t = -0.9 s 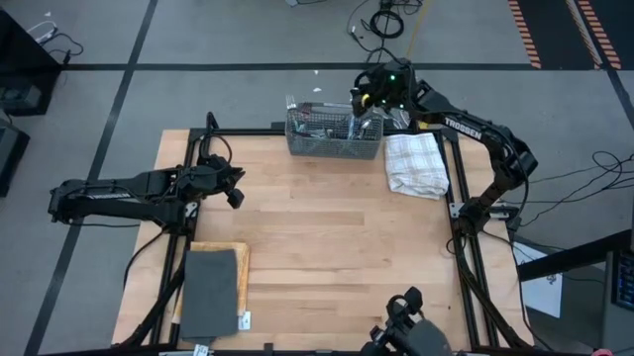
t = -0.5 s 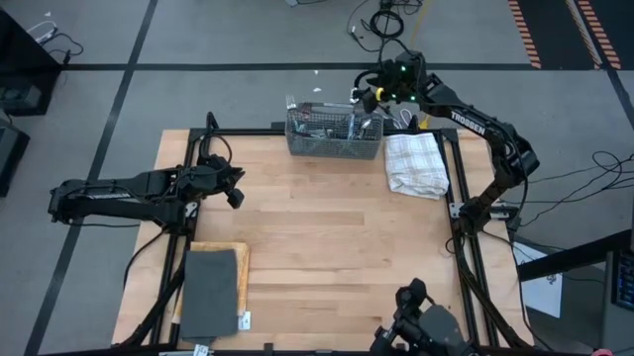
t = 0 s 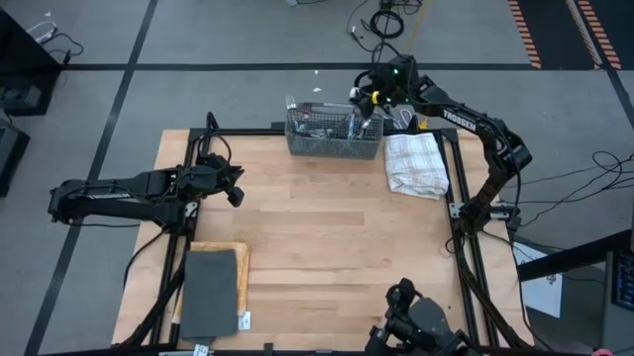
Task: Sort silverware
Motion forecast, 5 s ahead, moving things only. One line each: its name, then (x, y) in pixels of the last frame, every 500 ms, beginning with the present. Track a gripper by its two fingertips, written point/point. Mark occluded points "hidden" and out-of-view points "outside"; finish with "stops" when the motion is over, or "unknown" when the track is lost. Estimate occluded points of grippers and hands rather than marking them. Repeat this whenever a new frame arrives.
metal spoon: (352, 113) (338, 118) (335, 128) stops
robot's left gripper: (242, 167)/(244, 170) (242, 167)/(244, 170) (242, 167)/(244, 170) (252, 163)/(253, 167) (200, 154)/(200, 158) (204, 170)/(204, 173) (224, 200)/(223, 204) (245, 205)/(244, 208) (249, 199)/(249, 202) stops
robot's right gripper: (350, 98)/(360, 89) (346, 102)/(349, 98) (342, 103)/(342, 103) (398, 154)/(398, 154) (499, 196)/(499, 196) (444, 215)/(444, 215) (415, 233)/(415, 233) (424, 247)/(424, 247) (409, 239)/(409, 239) (396, 214)/(396, 214) (396, 214)/(396, 214)

